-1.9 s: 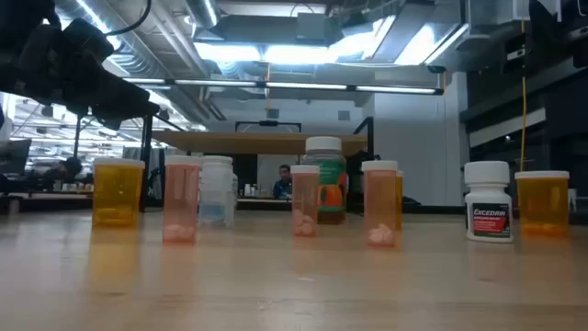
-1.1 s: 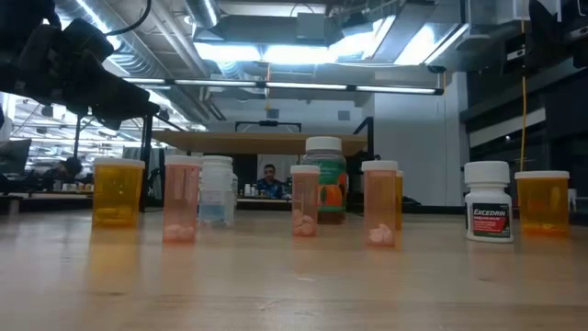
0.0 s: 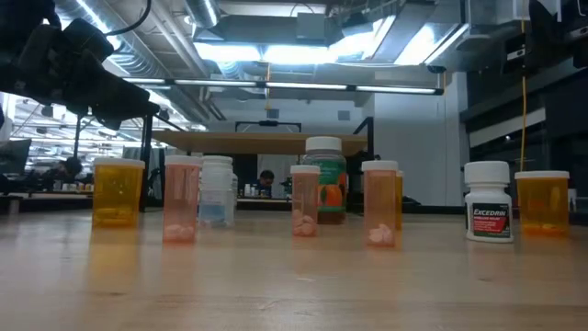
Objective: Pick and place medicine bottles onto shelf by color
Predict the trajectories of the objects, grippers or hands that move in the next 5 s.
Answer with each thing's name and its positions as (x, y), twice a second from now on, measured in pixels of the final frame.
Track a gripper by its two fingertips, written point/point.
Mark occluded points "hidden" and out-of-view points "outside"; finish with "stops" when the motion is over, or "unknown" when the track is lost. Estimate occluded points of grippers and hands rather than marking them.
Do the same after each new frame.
robot's left gripper: (156, 108)/(146, 96) (156, 108)/(146, 96) (156, 107)/(146, 96) (156, 108)/(146, 96) (160, 85)/(150, 71) (164, 97)/(158, 86) (168, 111)/(169, 104) (167, 121)/(168, 115) (168, 119)/(169, 114) (172, 114)/(171, 111) (172, 114)/(171, 111)

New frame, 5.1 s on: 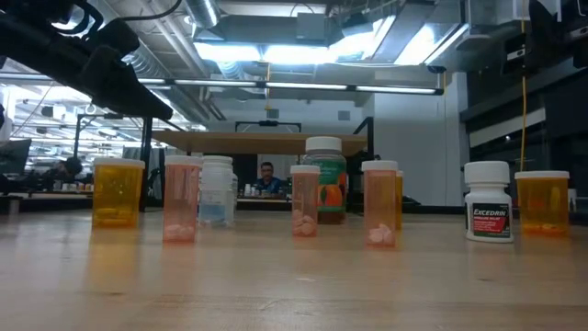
robot's left gripper: (172, 114)/(171, 111) (172, 112)/(172, 108) (173, 110)/(173, 106) (186, 90)/(184, 83) (191, 91)/(188, 84) (191, 91)/(188, 84) (191, 91)/(188, 84) (192, 87)/(190, 80) (195, 77)/(193, 66) (223, 59)/(221, 48) (240, 84)/(238, 77)
robot's right gripper: outside/(537, 3) outside/(537, 1) outside/(537, 3) outside/(537, 3) outside/(536, 0) outside/(508, 18) outside/(480, 26) outside/(456, 20) (435, 5)/(432, 21) (424, 25)/(422, 38) (410, 72)/(405, 85)

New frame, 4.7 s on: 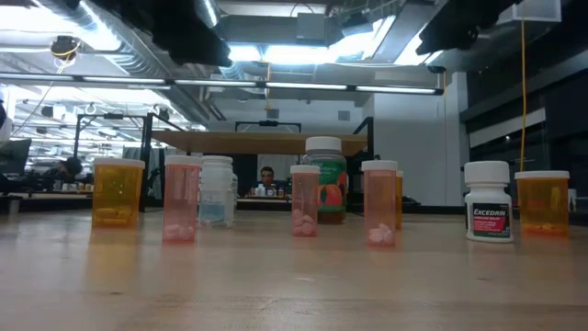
robot's left gripper: (233, 63)/(231, 54) (241, 98)/(239, 92) stops
robot's right gripper: (419, 41)/(415, 55) (401, 94)/(397, 105) (395, 101)/(388, 114) (395, 95)/(386, 110) (384, 159)/(374, 164) (375, 173)/(368, 172) (381, 175)/(373, 174) (396, 182)/(382, 180) (394, 181)/(382, 180) (378, 132)/(371, 135) (365, 62)/(363, 65)

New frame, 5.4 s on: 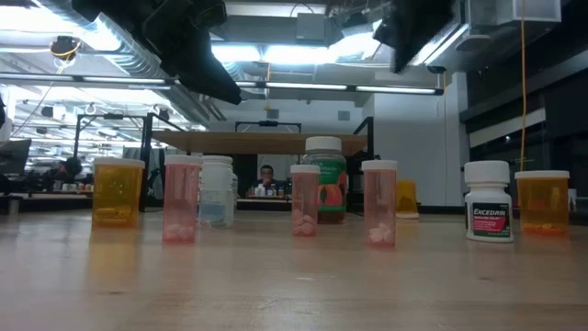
wide amber pill bottle: (543, 203) (543, 203) (543, 203) (543, 203) (543, 203) (542, 203) (528, 186) (496, 145) (463, 103) (388, 98) (342, 102)
robot's right gripper: (402, 74)/(402, 74) (448, 52)/(448, 52) (426, 72)/(425, 74) (504, 99)/(496, 127) (526, 139)/(535, 153) (535, 172)/(542, 176) (540, 182)/(540, 184) (543, 190)/(543, 190) (455, 82)/(455, 94) (361, 39)/(369, 46) (338, 107)/(345, 111)

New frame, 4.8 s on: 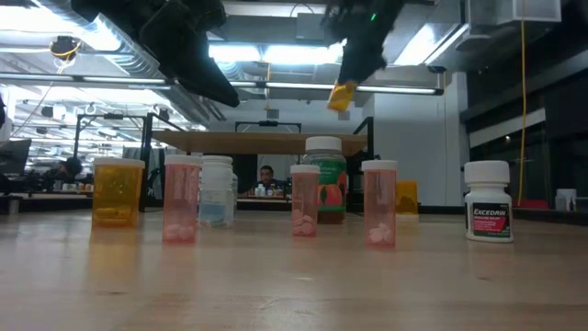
wide amber pill bottle: (343, 95) (340, 113) (337, 123) (337, 123) (337, 123) (337, 123) (337, 123) hidden hidden hidden hidden
green-labelled vitamin bottle: (323, 181) (323, 181) (323, 181) (323, 181) (323, 181) (323, 181) (323, 181) (319, 181) (318, 181) (315, 180) (310, 181)
robot's left gripper: (238, 103)/(236, 97) (238, 103)/(236, 97) (238, 103)/(236, 97) (238, 103)/(236, 97) (230, 104)/(227, 98) (223, 96)/(219, 90) stops
robot's right gripper: (339, 89)/(346, 94) (336, 115)/(342, 119) (331, 113)/(339, 118) (344, 36)/(346, 57) (356, 44)/(342, 70) (315, 112)/(312, 121) (323, 136)/(321, 141) (318, 140)/(317, 144) (317, 146)/(319, 147) (317, 146)/(319, 145) (310, 139)/(312, 139)

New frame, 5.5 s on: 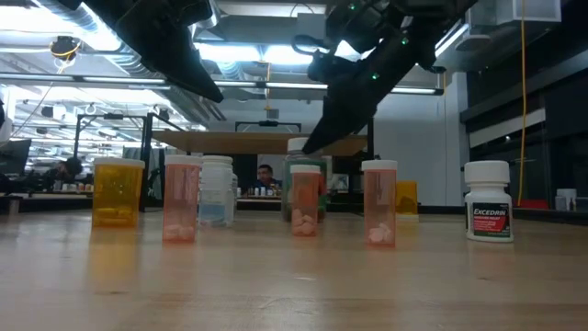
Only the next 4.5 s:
green-labelled vitamin bottle: (304, 181) (302, 181) (300, 176) (293, 153) (326, 167) (378, 200) (377, 200) (377, 200) (377, 200) (372, 200)
robot's right gripper: (304, 155)/(307, 155) (303, 152)/(306, 153) (303, 152)/(307, 154) (298, 126)/(302, 130) (304, 114)/(306, 118) (365, 126)/(362, 130) (451, 95)/(447, 100) (446, 113)/(439, 117) (425, 155)/(417, 157) (419, 188)/(407, 185)

